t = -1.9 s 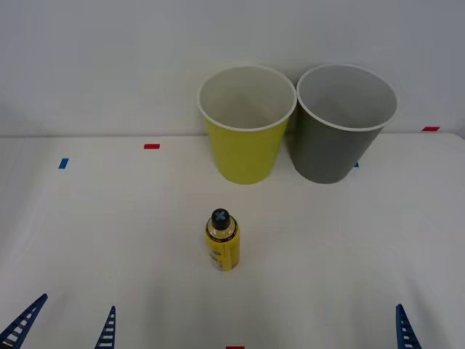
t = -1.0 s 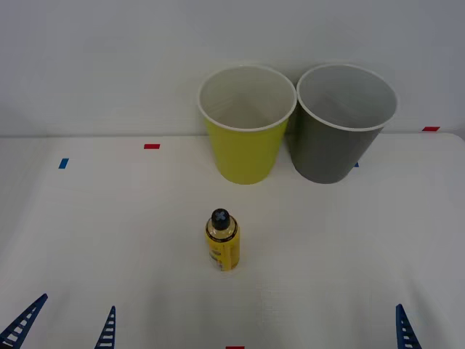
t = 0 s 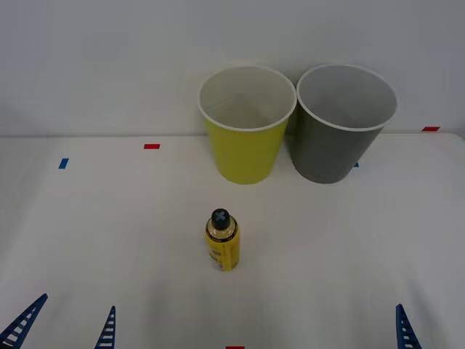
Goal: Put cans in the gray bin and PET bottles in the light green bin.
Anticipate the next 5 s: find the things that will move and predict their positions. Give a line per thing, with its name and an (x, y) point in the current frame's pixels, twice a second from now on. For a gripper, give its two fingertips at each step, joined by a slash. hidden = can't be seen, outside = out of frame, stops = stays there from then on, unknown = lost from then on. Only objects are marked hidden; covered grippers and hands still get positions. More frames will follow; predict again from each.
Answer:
robot's left gripper: (110, 310)/(47, 298) (110, 310)/(47, 298) (110, 310)/(47, 298) (125, 302)/(67, 284) (154, 308)/(105, 278) (185, 302)/(146, 264) (206, 295)/(172, 251) (220, 276)/(187, 235) (241, 261)/(208, 221) (255, 253)/(222, 212) (255, 244)/(230, 213)

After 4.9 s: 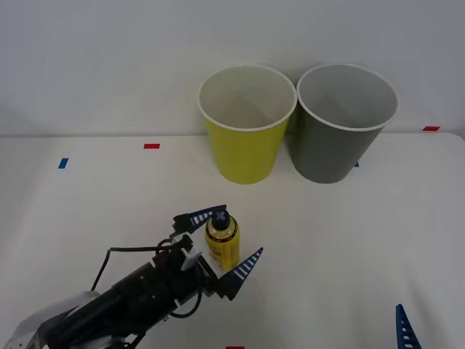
yellow-labeled PET bottle with black cap: (222, 241) (227, 243) (229, 234) (221, 215) (194, 177) (156, 143) (152, 83) (175, 35) (200, 36) (224, 38) (247, 40)
robot's left gripper: (258, 249)/(226, 210) (247, 233)/(239, 223) (250, 231)/(243, 223) (248, 213)/(240, 204) (220, 168)/(211, 159) (185, 138)/(175, 127) (179, 71)/(168, 61) (199, 7)/(187, 2) outside (250, 13)/(239, 9) (266, 20)/(256, 16)

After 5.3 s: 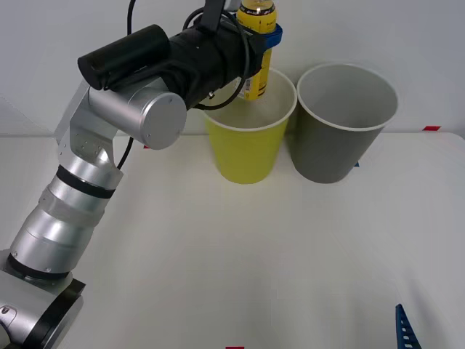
yellow-labeled PET bottle with black cap: (255, 45) (257, 50) (251, 108) (249, 121) (246, 134) (248, 138) (251, 141) (253, 143) (247, 145) (237, 139) (240, 142)
robot's left gripper: (273, 25)/(263, 20) (275, 26)/(265, 22) (289, 31)/(250, 13) (294, 32)/(246, 10) (293, 33)/(245, 11) (289, 31)/(241, 4) (252, 44)/(203, 11) (205, 66)/(151, 33) (165, 107)/(106, 79) (149, 123)/(89, 100) (136, 174)/(77, 153)

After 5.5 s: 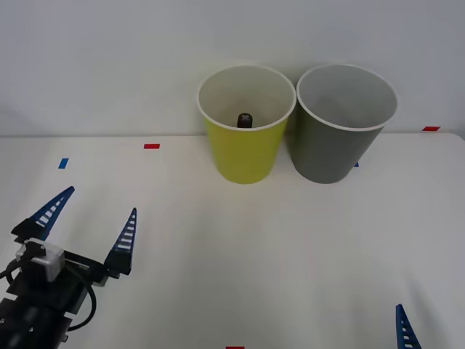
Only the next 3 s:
robot's left gripper: (132, 210)/(74, 190) (110, 250)/(49, 241) (100, 283)/(37, 280) stops

